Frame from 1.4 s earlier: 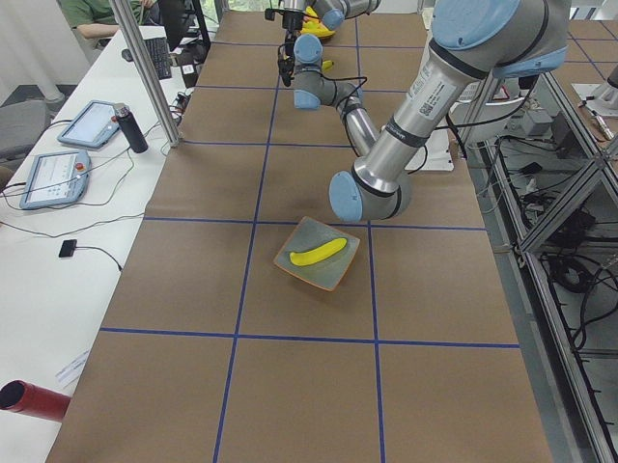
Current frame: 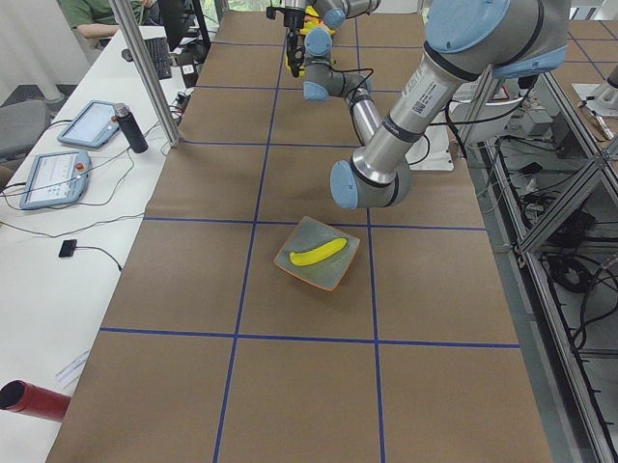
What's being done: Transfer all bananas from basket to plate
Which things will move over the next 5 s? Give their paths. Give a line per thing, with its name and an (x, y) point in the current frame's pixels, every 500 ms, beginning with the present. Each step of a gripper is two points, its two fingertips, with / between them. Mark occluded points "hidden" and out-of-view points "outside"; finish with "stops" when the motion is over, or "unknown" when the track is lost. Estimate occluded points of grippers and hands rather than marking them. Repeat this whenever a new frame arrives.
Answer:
small yellow banana: (307, 68) (307, 69) (307, 70) (300, 84) (284, 116) (279, 154) (278, 195) (282, 215) (288, 225) (298, 237) (310, 249)
robot's left gripper: (320, 79)/(314, 58) (318, 75)/(315, 67) (317, 76)/(315, 68) (315, 86)/(312, 77) (303, 111)/(299, 103) (295, 160)/(290, 153) (296, 196)/(289, 190) (305, 219)/(298, 212) (311, 226)/(305, 219) (313, 230)/(306, 222) (323, 241)/(306, 221)
robot's right gripper: (291, 68)/(292, 67) (291, 67)/(292, 67) (290, 65)/(292, 65) (287, 57)/(291, 58) (282, 47)/(289, 47) stops

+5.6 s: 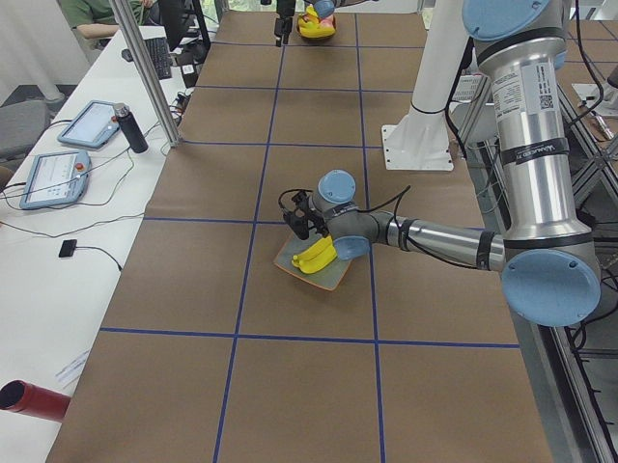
robot's left gripper: (316, 231)/(298, 209) (299, 228)/(287, 203) (287, 216)/(276, 191) (285, 211)/(274, 186) (282, 209)/(272, 184) (280, 210)/(269, 186) (279, 212)/(269, 187) (279, 214)/(269, 189) (280, 216)/(269, 191) (280, 218)/(269, 194) (279, 223)/(269, 199)
robot's right gripper: (279, 48)/(286, 45) (282, 41)/(286, 36) (290, 26)/(290, 19) (297, 15)/(295, 7) (301, 14)/(298, 6) (307, 22)/(305, 14) (311, 28)/(310, 20) (321, 30)/(320, 23) (325, 34)/(321, 25) stops

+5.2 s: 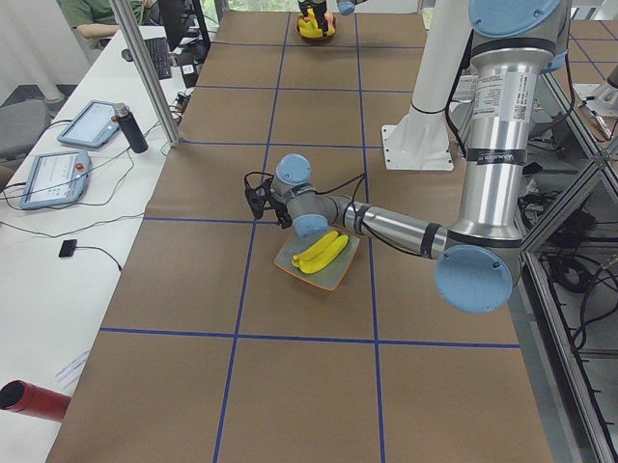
large yellow banana: (316, 32) (316, 32) (316, 32) (311, 27) (306, 21) (300, 26) (292, 45) (285, 64) (282, 79) (284, 91) (291, 96)
robot's left gripper: (279, 223)/(269, 199) (279, 223)/(269, 199) (279, 223)/(269, 198) (278, 222)/(268, 197) (278, 220)/(268, 196) (276, 215)/(266, 190) (274, 206)/(265, 182) (267, 202)/(258, 178) (262, 189)/(252, 166) (268, 157)/(260, 134) (278, 132)/(274, 107)
robot's right gripper: (326, 37)/(321, 29) (327, 38)/(322, 31) (326, 38)/(322, 32) (324, 36)/(322, 33) (316, 27)/(314, 23) (294, 23)/(292, 20) (284, 47)/(282, 43) (287, 73)/(285, 68) (290, 89)/(289, 83) (293, 99)/(291, 93) (299, 106)/(296, 101)

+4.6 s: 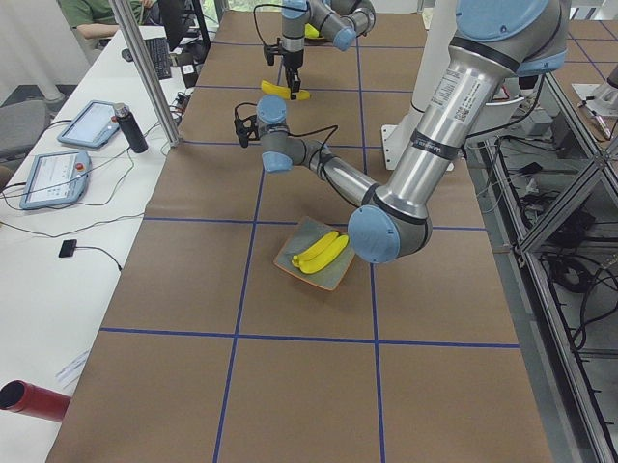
large yellow banana: (285, 93) (292, 97) (298, 99) (301, 100) stops
robot's left gripper: (269, 152)/(263, 128) (280, 128)/(276, 103) (284, 118)/(281, 93) (286, 117)/(283, 92) (289, 117)/(286, 92) (294, 116)/(292, 91) (298, 114)/(296, 94) (300, 112)/(299, 94) stops
robot's right gripper: (294, 100)/(291, 95) (301, 107)/(297, 102) (311, 108)/(307, 105) (314, 109)/(309, 106) (313, 109)/(309, 107) (313, 109)/(309, 107) (314, 109)/(309, 106) (314, 109)/(309, 107) (314, 109)/(309, 107) (314, 109)/(310, 107) (318, 107)/(307, 102)

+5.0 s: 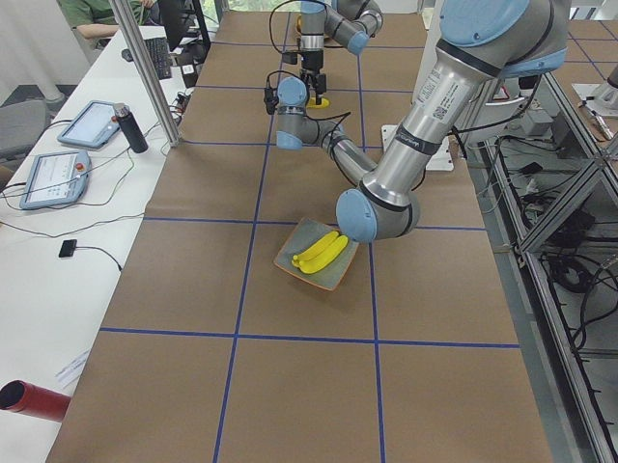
large yellow banana: (304, 100) (300, 107) (295, 115) (291, 134) (287, 159) (283, 184) (277, 191) (271, 195) (278, 207) (287, 221) (296, 233)
robot's left gripper: (300, 110)/(299, 99) (298, 115)/(298, 104) (295, 122)/(294, 112) (289, 134)/(286, 123) (280, 156)/(276, 144) (277, 189)/(275, 176) (279, 197)/(279, 184) (265, 200)/(267, 188) (255, 201)/(258, 190) (275, 233)/(279, 224) (288, 238)/(293, 230)
robot's right gripper: (318, 106)/(307, 102) (322, 97)/(310, 94) (320, 87)/(310, 84) (303, 75)/(299, 69) (295, 70)/(293, 63) (292, 72)/(291, 65) stops

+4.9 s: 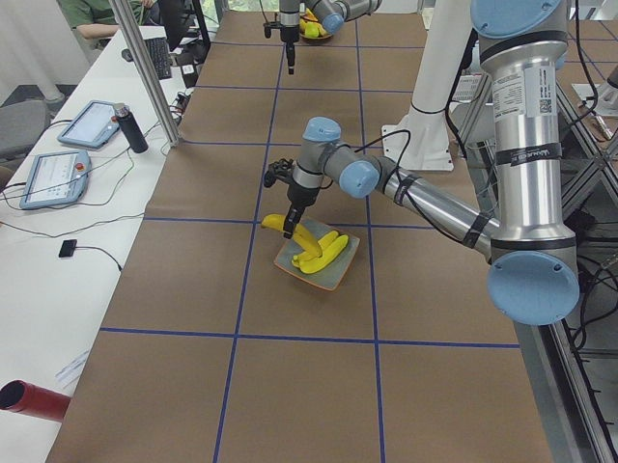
large yellow banana: (295, 231) (299, 238) (304, 242) (311, 243) (319, 244) (321, 245) (322, 246) (322, 247) stops
robot's left gripper: (287, 238)/(291, 229) (291, 243)/(296, 237) (294, 245)/(300, 241) (303, 245)/(308, 242) (308, 243)/(313, 242) (312, 243)/(318, 242) (313, 241)/(319, 240) (314, 239)/(325, 235) (314, 232)/(327, 228) (312, 211)/(326, 205) (302, 176)/(316, 169)
robot's right gripper: (292, 75)/(291, 67) (292, 76)/(291, 67) (292, 76)/(291, 67) (293, 77)/(291, 69) (292, 77)/(291, 70) (293, 78)/(291, 70) (293, 78)/(291, 69) (293, 77)/(291, 69) (293, 77)/(292, 69) (292, 76)/(291, 68) (289, 64)/(287, 55)

